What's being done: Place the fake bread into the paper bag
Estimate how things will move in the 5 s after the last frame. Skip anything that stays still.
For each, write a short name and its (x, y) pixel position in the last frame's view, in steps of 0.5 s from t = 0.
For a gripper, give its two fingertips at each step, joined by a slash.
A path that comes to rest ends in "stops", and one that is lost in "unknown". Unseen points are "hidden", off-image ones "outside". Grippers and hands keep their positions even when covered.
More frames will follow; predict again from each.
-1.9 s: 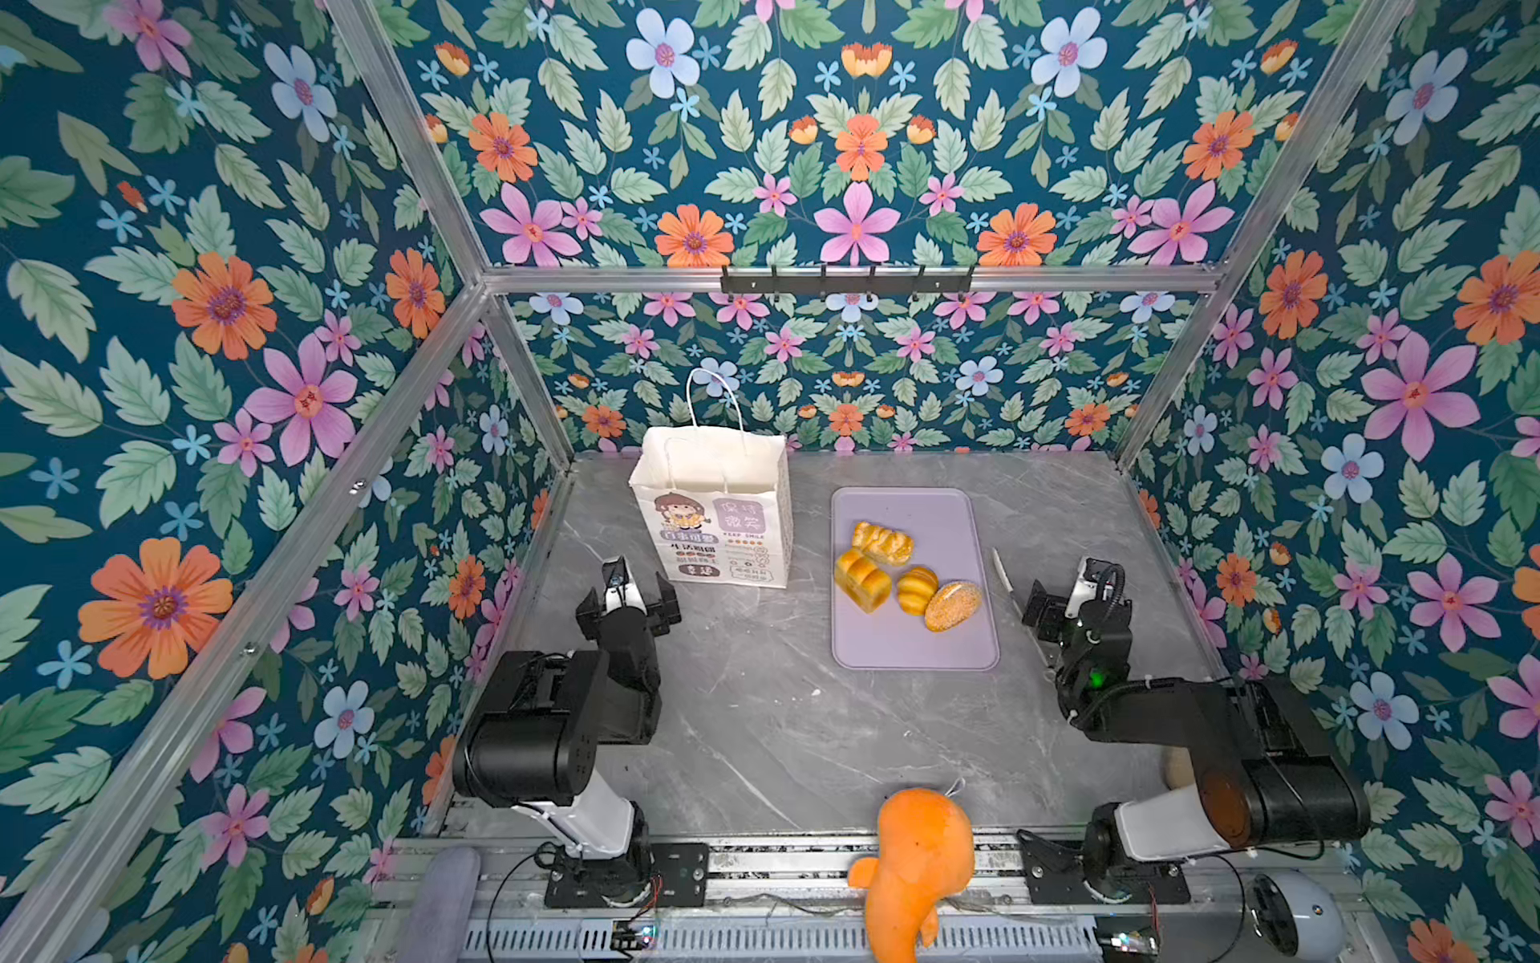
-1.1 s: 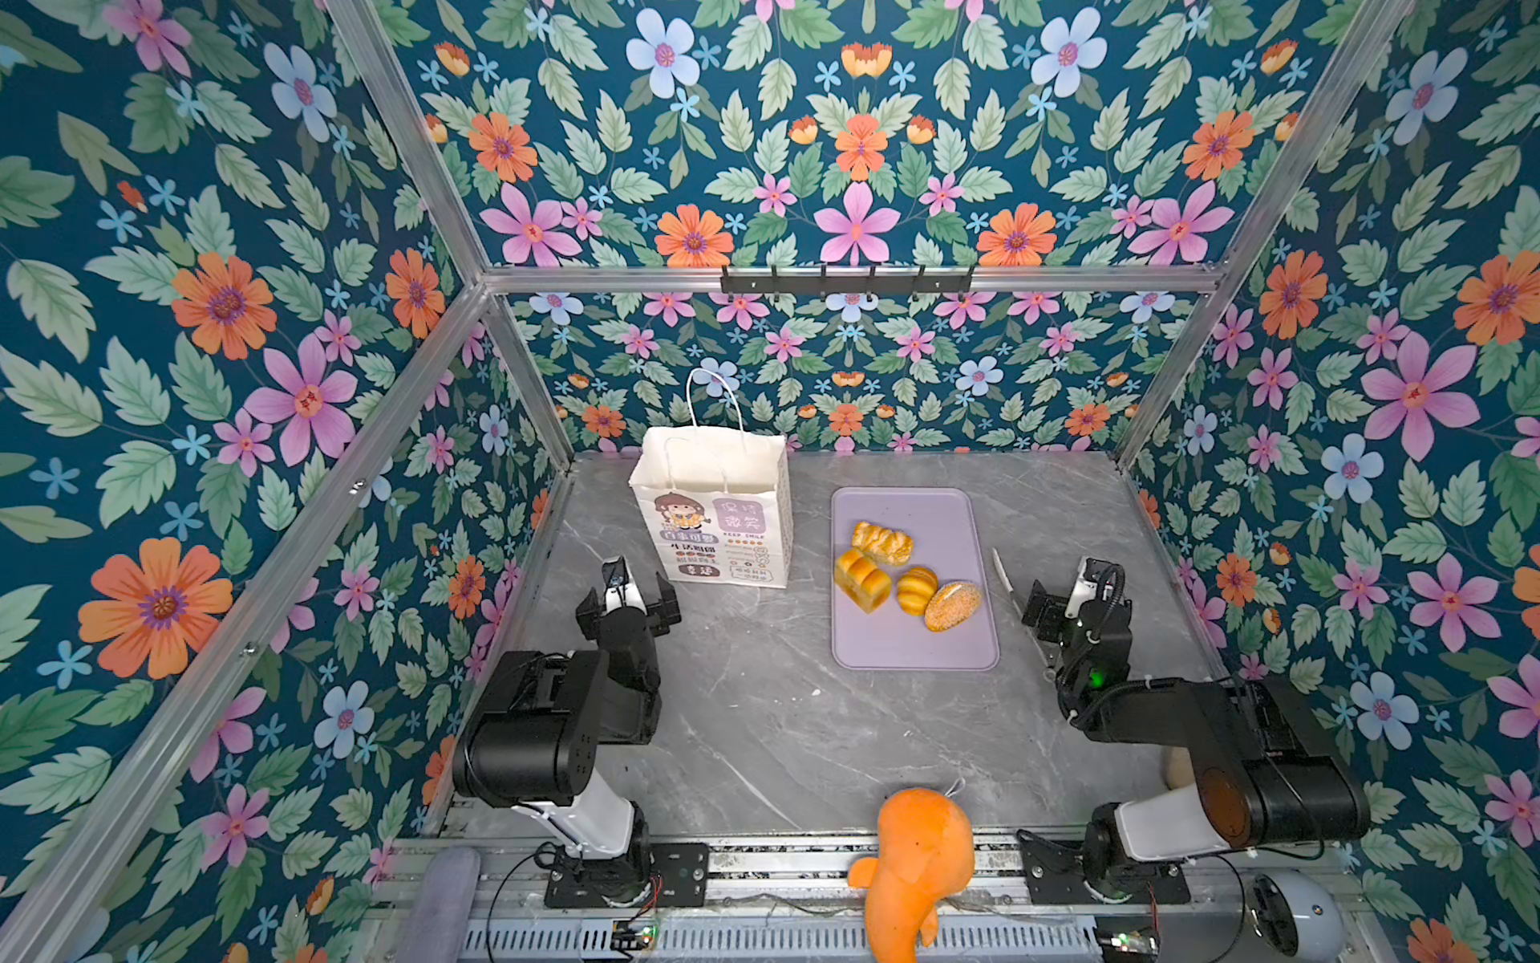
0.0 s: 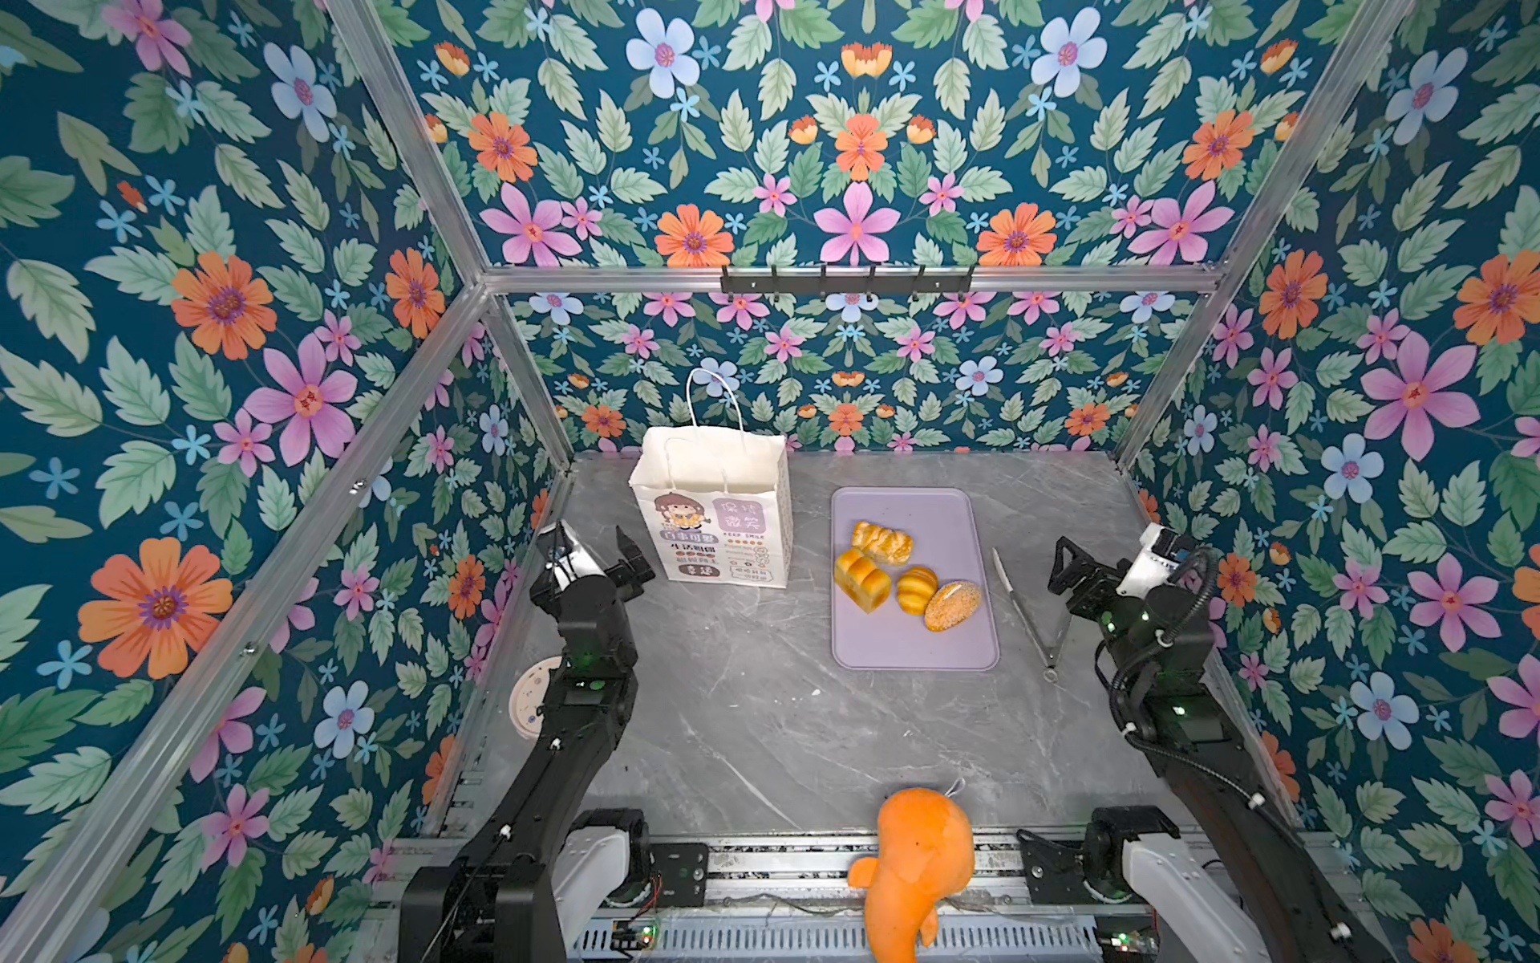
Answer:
white printed paper bag: (715, 506) (715, 506) (715, 506) (715, 506) (715, 506) (717, 509) (731, 523) (743, 536) (746, 540) (741, 535) (735, 531)
left gripper: (563, 525)/(621, 527) (598, 501)/(655, 502) (633, 477)/(689, 477) (645, 462)/(685, 471) (652, 450)/(672, 470) (659, 446)/(664, 474) (668, 473)/(673, 498) (679, 493)/(682, 516) (682, 494)/(684, 516) (672, 484)/(674, 506) (661, 474)/(664, 496)
right gripper: (1061, 539)/(1124, 559) (1037, 570)/(1090, 583) (1013, 601)/(1056, 607) (1006, 606)/(1045, 612) (1003, 605)/(1041, 612) (1002, 606)/(1038, 613) (1009, 616)/(1045, 621) (1015, 623)/(1050, 628) (1019, 629)/(1053, 633) (1023, 635)/(1055, 639) (1027, 642)/(1058, 644)

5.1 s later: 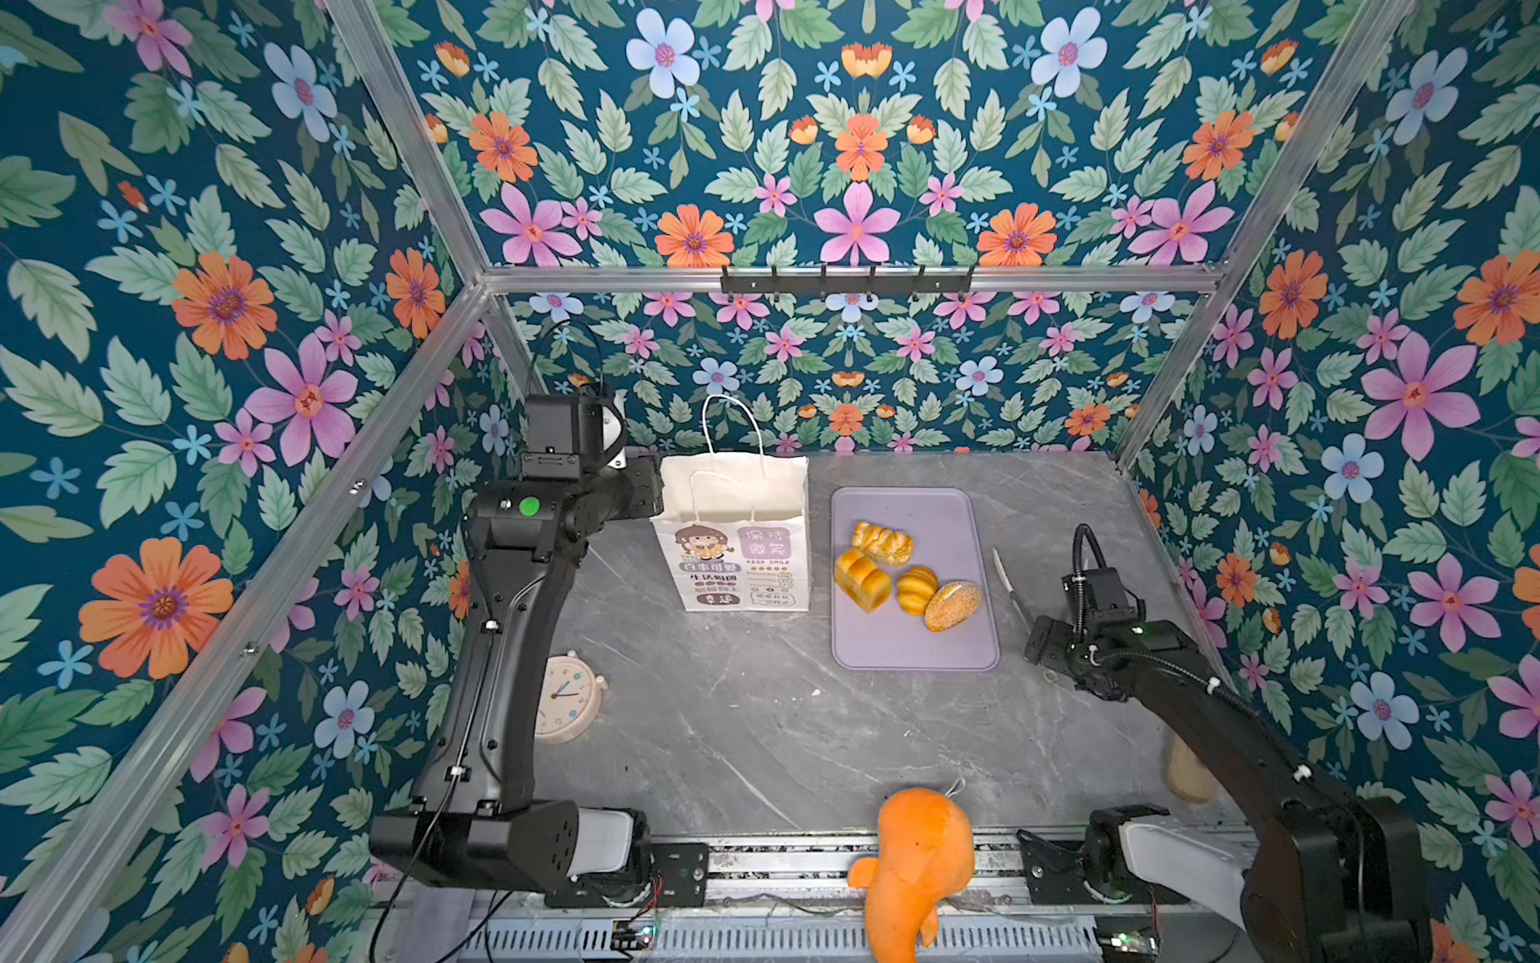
white-tipped metal tongs: (1023, 607) (1023, 607) (1020, 605) (1012, 602) (1013, 599) (1027, 593) (1034, 577) (1042, 571) (1054, 574) (1050, 568) (1038, 543)
left gripper: (659, 472)/(662, 494) (667, 478)/(668, 494) (673, 483)/(673, 494) (678, 486)/(678, 496) (679, 489)/(679, 498) (679, 491)/(679, 500) (679, 489)/(679, 499) (680, 485)/(680, 495) (681, 484)/(681, 494) (690, 487)/(689, 497) (722, 489)/(719, 502)
right gripper: (1027, 643)/(1059, 645) (1012, 626)/(1050, 632) (1002, 612)/(1041, 619) (997, 602)/(1032, 609) (999, 604)/(1030, 609) (1015, 600)/(1042, 603) (1024, 584)/(1048, 588) (1031, 578)/(1055, 583) (1039, 581)/(1063, 586) (1036, 575)/(1059, 581) (1028, 548)/(1047, 557)

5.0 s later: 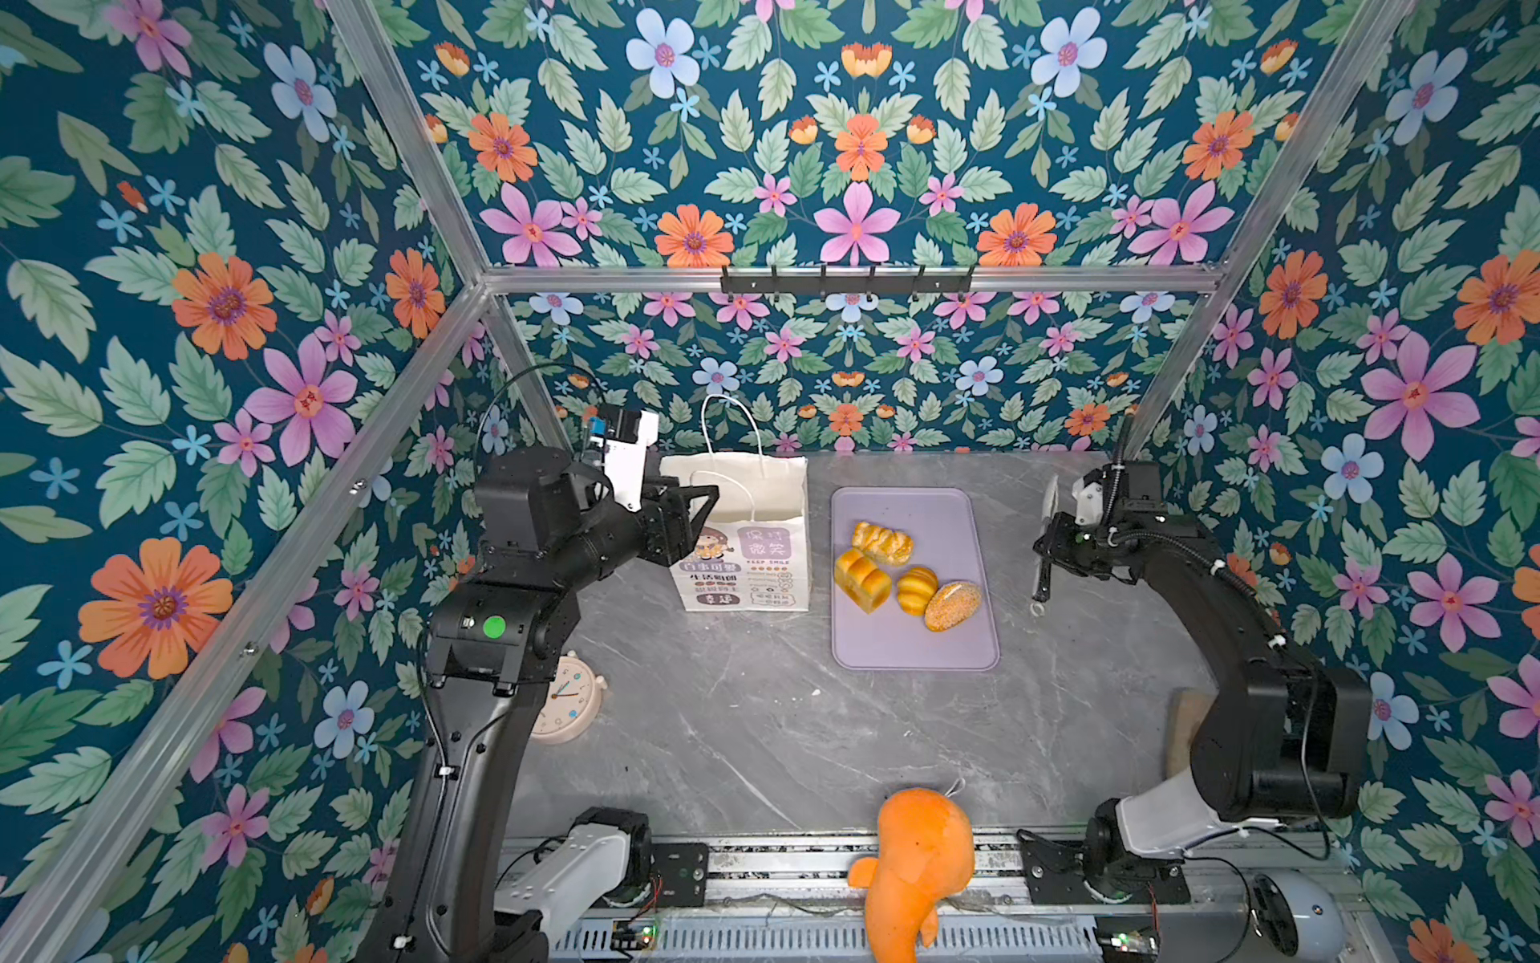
white-tipped metal tongs: (1044, 542) (945, 557) (903, 626) (893, 638) stops
left gripper: (717, 489)/(712, 501) (787, 486)/(807, 523) (875, 585)/(876, 617) (872, 610)/(863, 644) (868, 622)/(852, 659) (873, 631)/(854, 671) stops
right gripper: (1035, 547)/(1054, 556) (940, 565)/(955, 576) (891, 624)/(905, 636) (888, 631)/(902, 645) (885, 636)/(900, 651) (887, 635)/(901, 653) stops

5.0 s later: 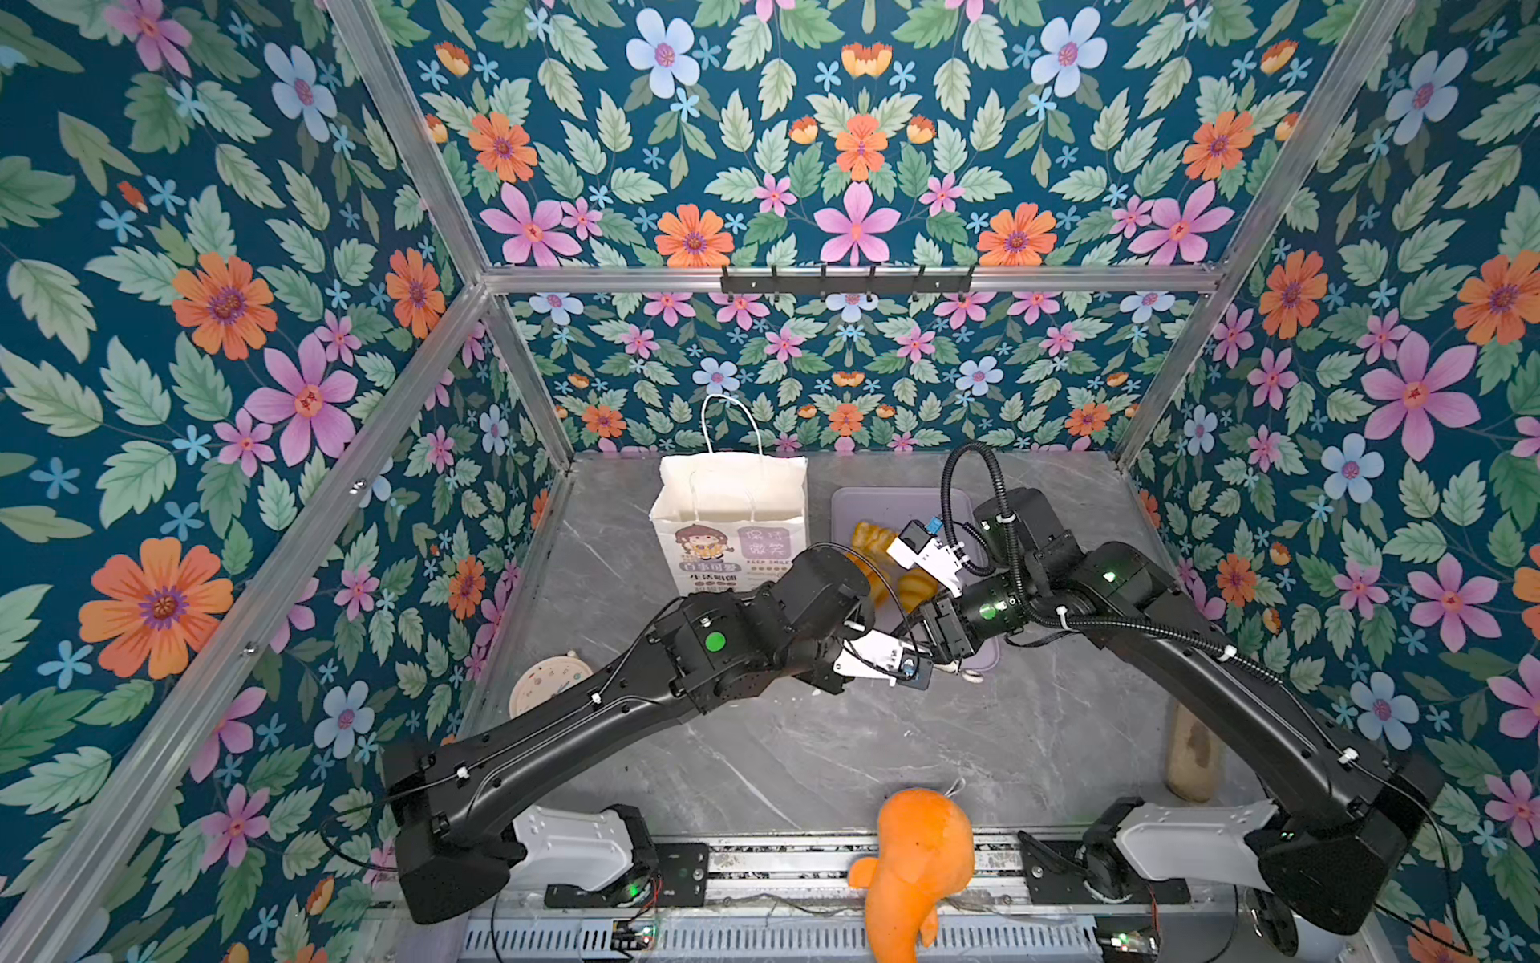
white-tipped metal tongs: (890, 640) (890, 640) (890, 638) (888, 636) (887, 636) (885, 638) (905, 634) (943, 625) (960, 604) (942, 581) (917, 573)
left gripper: (881, 631)/(861, 662) (881, 631)/(861, 662) (881, 628)/(861, 660) (878, 624)/(861, 655) (878, 624)/(861, 657) (878, 626)/(861, 660) (853, 597)/(856, 642) (800, 545)/(845, 609) (681, 494)/(727, 508) (620, 478)/(642, 478) (639, 515)/(658, 525)
right gripper: (898, 631)/(912, 655) (898, 631)/(912, 655) (898, 631)/(912, 655) (900, 628)/(914, 652) (898, 628)/(913, 652) (895, 628)/(910, 652) (916, 626)/(924, 649) (955, 622)/(950, 642) (966, 594)/(961, 617) (948, 571)/(946, 597) (924, 560)/(925, 587)

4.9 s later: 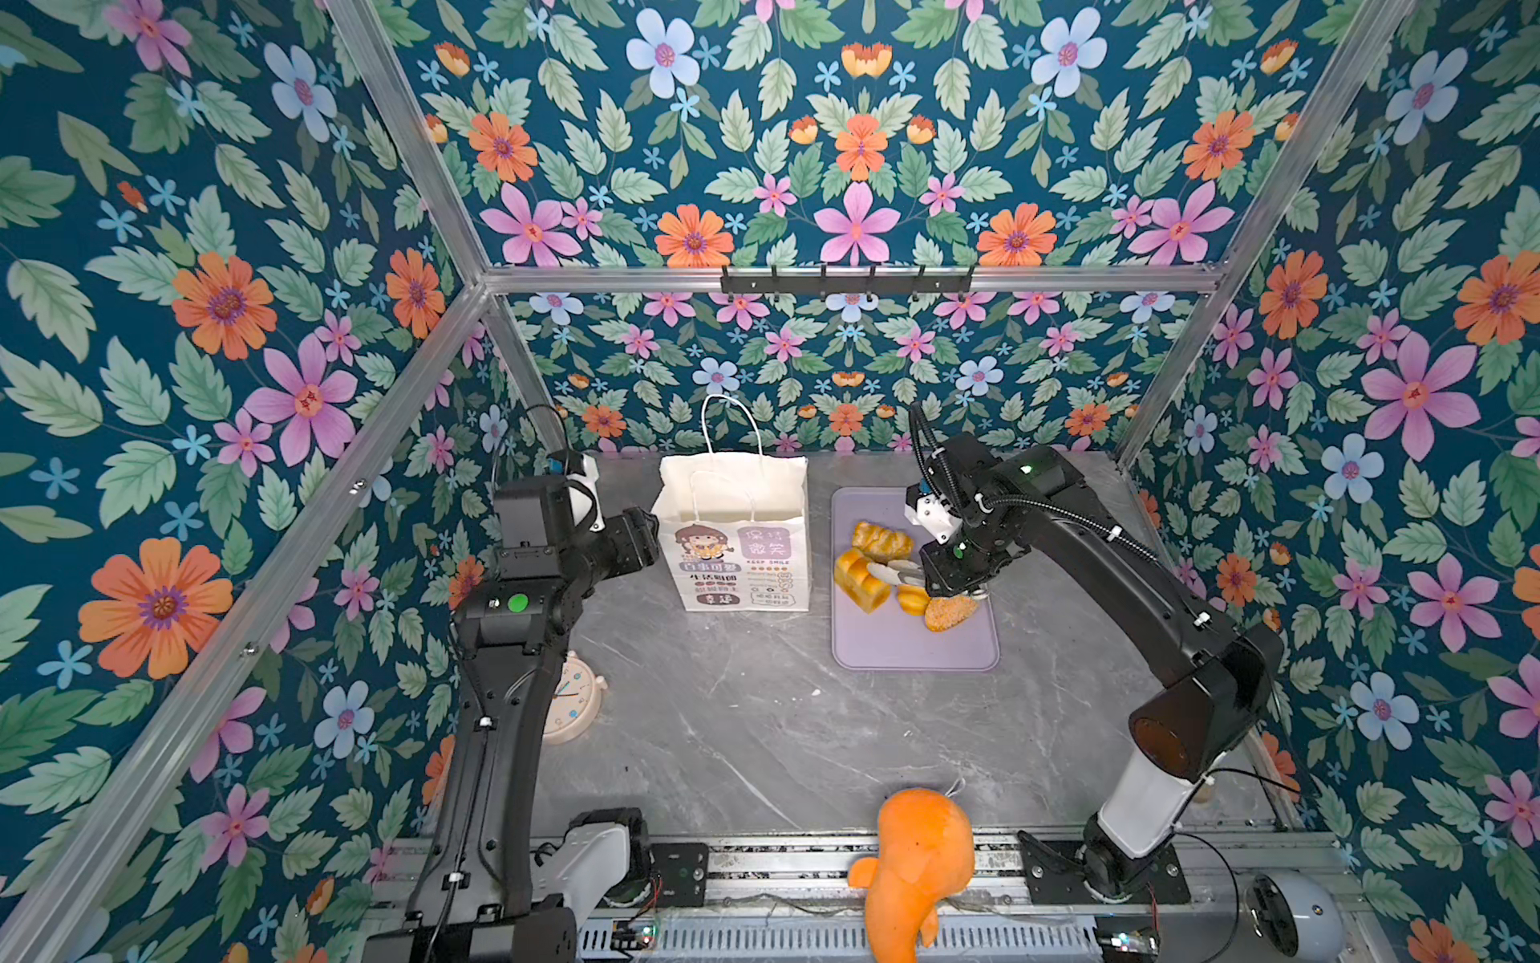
white-tipped metal tongs: (919, 573) (910, 571) (898, 568) (893, 568) (893, 568) (891, 568) (890, 564) (894, 539) (900, 509) (905, 479) (857, 473)
yellow bread loaf piece: (861, 578) (861, 578) (861, 578) (861, 578) (861, 578) (861, 578) (861, 576) (857, 540) (851, 496) (845, 453) (792, 448)
right gripper: (926, 561)/(926, 587) (914, 559)/(917, 587) (900, 554)/(907, 583) (890, 556)/(900, 585) (886, 556)/(898, 585) (882, 558)/(896, 587) (879, 557)/(893, 582) (891, 533)/(900, 558) (908, 505)/(908, 529) (924, 477)/(917, 501) (886, 472)/(878, 495)

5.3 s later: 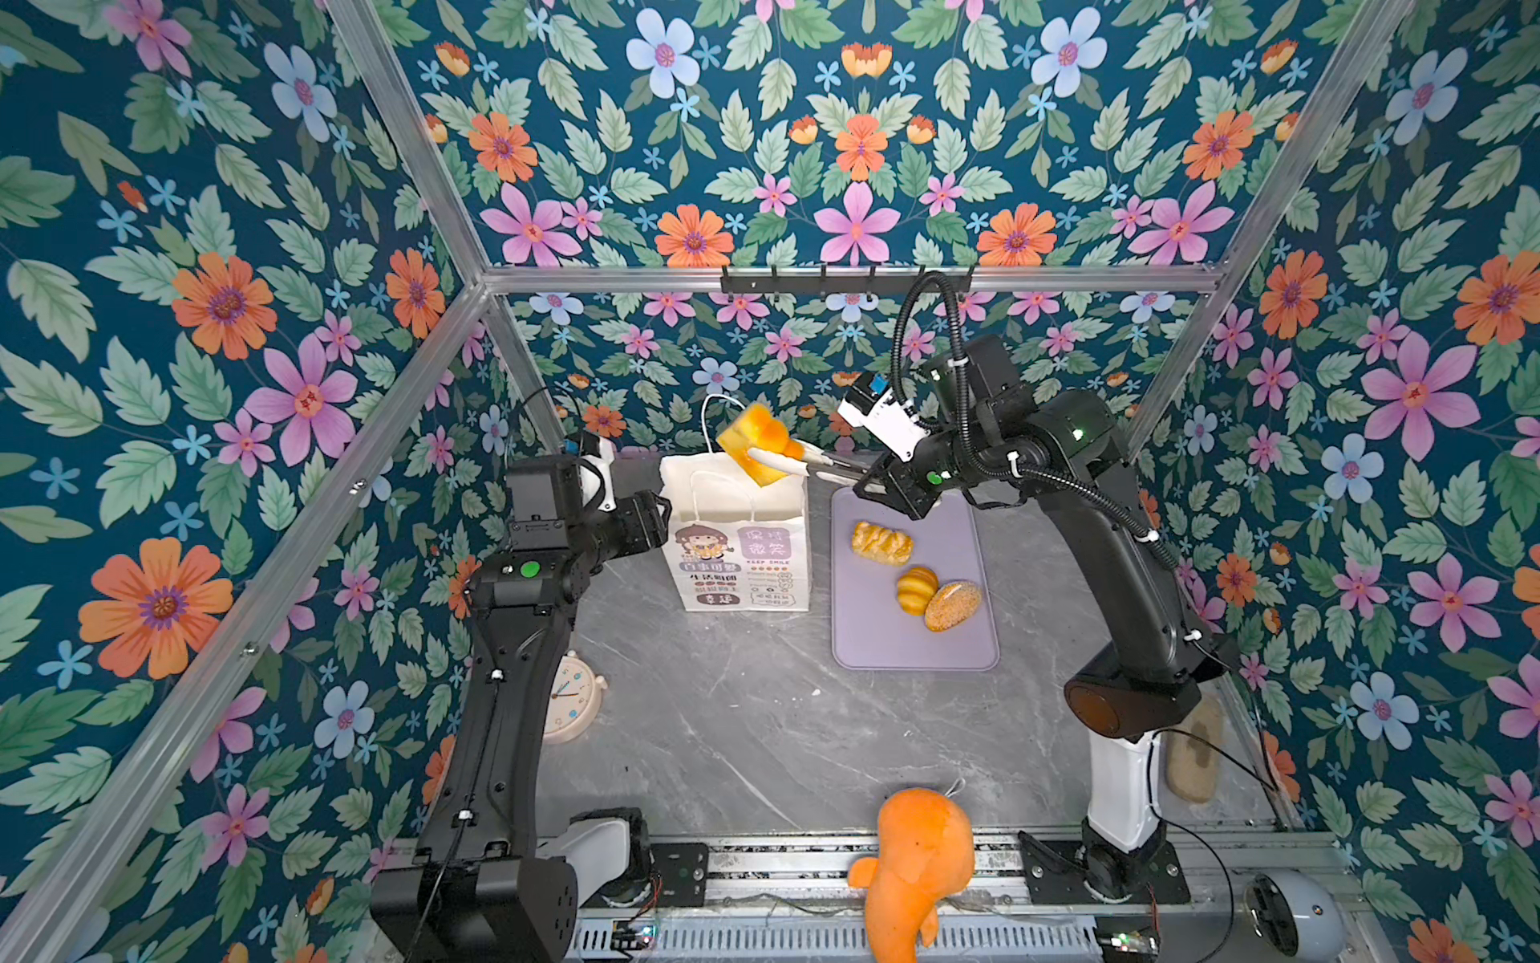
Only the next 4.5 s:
white-tipped metal tongs: (828, 469) (792, 484) (789, 489) (787, 494) (784, 499) (783, 500) (801, 506) (847, 519) (894, 532) (922, 539)
yellow bread loaf piece: (760, 445) (744, 472) (740, 480) (737, 487) (734, 494) hidden hidden hidden hidden hidden
right gripper: (864, 469)/(854, 491) (849, 481)/(842, 503) (844, 485)/(837, 507) (839, 488)/(832, 512) (835, 491)/(827, 515) (833, 493)/(826, 517) (847, 499)/(839, 523) (884, 514)/(875, 538) (921, 528)/(910, 552) (943, 537)/(931, 561)

